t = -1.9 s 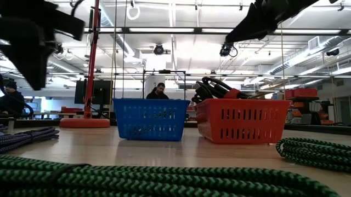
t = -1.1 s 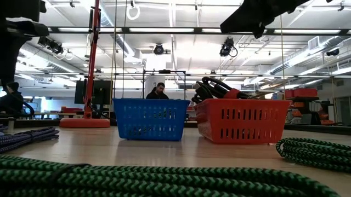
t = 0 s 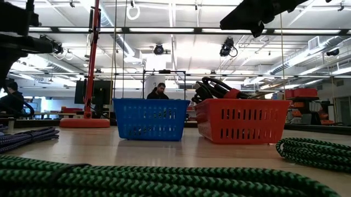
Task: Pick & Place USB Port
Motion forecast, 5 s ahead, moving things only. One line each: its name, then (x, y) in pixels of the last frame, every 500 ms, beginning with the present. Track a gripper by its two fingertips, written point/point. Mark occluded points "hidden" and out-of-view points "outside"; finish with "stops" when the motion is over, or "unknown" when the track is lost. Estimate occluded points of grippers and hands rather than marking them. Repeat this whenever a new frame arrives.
purple USB cable: (2, 128) (2, 128) (3, 127) (6, 119) (50, 76) (107, 33) (138, 27) (149, 47) (154, 70) (154, 79) (154, 89)
robot's left gripper: outside outside outside (1, 132)/outside (80, 58)/(79, 58) outside outside (157, 6)/(157, 5) (166, 38)/(166, 38) (164, 59)/(166, 57) (162, 68)/(164, 65)
robot's right gripper: (221, 25)/(221, 28) (223, 21)/(223, 24) (223, 19)/(222, 22) (223, 17)/(223, 20) (223, 21)/(223, 23) (223, 22)/(223, 24) (224, 23)/(224, 26) (224, 24)/(224, 26) (225, 24)/(225, 26) (226, 27)/(226, 30) (227, 29)/(227, 31)

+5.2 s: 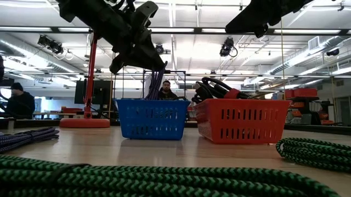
purple USB cable: (155, 93) (159, 99) (163, 107) stops
robot's left gripper: (161, 70)/(164, 67) (159, 72)/(167, 63) (159, 73)/(167, 63) (101, 80)/(107, 70) (30, 71)/(42, 52) outside outside outside outside outside (93, 41)/(94, 40)
robot's right gripper: (227, 29)/(227, 31) (226, 34)/(226, 36) (226, 35)/(226, 37) (228, 38)/(227, 40) (231, 39)/(230, 41) (237, 38)/(234, 40) (243, 39)/(240, 42) stops

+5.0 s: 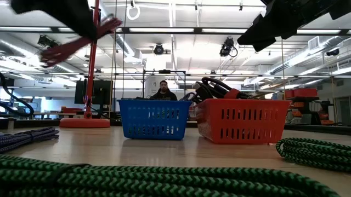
red USB cable: (80, 43) (125, 52) (164, 59) (167, 64) (163, 89) (161, 97) (160, 105) stops
robot's left gripper: (93, 41)/(94, 40) (150, 57)/(151, 57) (171, 57)/(172, 57) (178, 67)/(179, 66) (169, 86)/(170, 86) (162, 93)/(165, 91) (160, 92)/(167, 89) (156, 74)/(165, 68) (90, 55)/(102, 46) (31, 90)/(51, 83) (17, 112)/(41, 106)
robot's right gripper: (243, 39)/(240, 42) (241, 36)/(238, 39) (241, 37)/(239, 40) (242, 38)/(239, 41) (244, 39)/(241, 42) (244, 39)/(241, 42) (244, 39)/(241, 42) (246, 42)/(243, 45) (247, 44)/(244, 47) stops

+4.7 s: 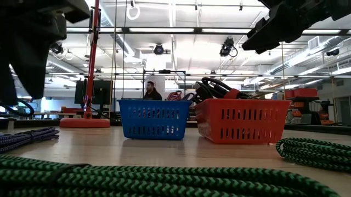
purple braided USB cable: (23, 139) (23, 139) (25, 139) (33, 137) (78, 55) (143, 33) (160, 80) (158, 87) (157, 95) (156, 101) (156, 101)
robot's left gripper: (13, 104)/(36, 98) (15, 118)/(40, 113) outside/(27, 152) outside/(1, 158) (89, 61)/(91, 60) (148, 32)/(149, 32) (165, 77)/(166, 77) (159, 93)/(161, 92) (155, 94)/(164, 91) (165, 64)/(176, 59) outside
robot's right gripper: (248, 45)/(245, 48) (249, 46)/(245, 48) (250, 49)/(247, 51) (251, 50)/(247, 52) (252, 57)/(248, 59) (242, 37)/(239, 40) (244, 23)/(241, 27) (244, 23)/(241, 27) (245, 24)/(241, 29) (247, 29)/(243, 33) (241, 31)/(238, 35)

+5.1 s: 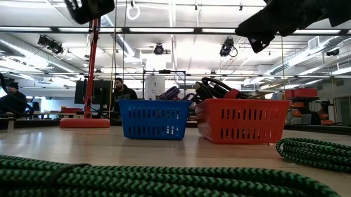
green braided USB cable: (143, 181) (143, 181) (143, 181) (143, 181) (145, 184) (123, 176) (115, 148) (116, 72) (137, 23) (133, 27) (149, 66)
robot's left gripper: outside (85, 43)/outside (66, 119)/(49, 93) (43, 149)/(18, 127) outside outside (63, 163)/(63, 163) (134, 53)/(134, 53) (125, 11)/(125, 11) (126, 30)/(126, 30) (145, 68)/(145, 68)

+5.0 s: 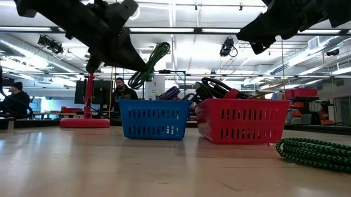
green braided USB cable: (149, 66) (151, 86) (152, 89) (153, 93) (151, 100) (147, 107) (146, 111) stops
robot's left gripper: (145, 68)/(145, 68) (147, 84)/(147, 84) (149, 93)/(149, 93) (148, 95)/(149, 94) (148, 97)/(151, 94) (149, 93)/(158, 85) (173, 53)/(177, 36) (171, 53)/(175, 39) (168, 59)/(172, 47) (168, 60)/(171, 48) (167, 62)/(171, 50)
robot's right gripper: (242, 33)/(239, 37) (241, 33)/(238, 36) (241, 33)/(238, 36) (241, 33)/(238, 36) (241, 33)/(238, 36) (241, 33)/(238, 36) (245, 33)/(242, 37) outside outside outside outside

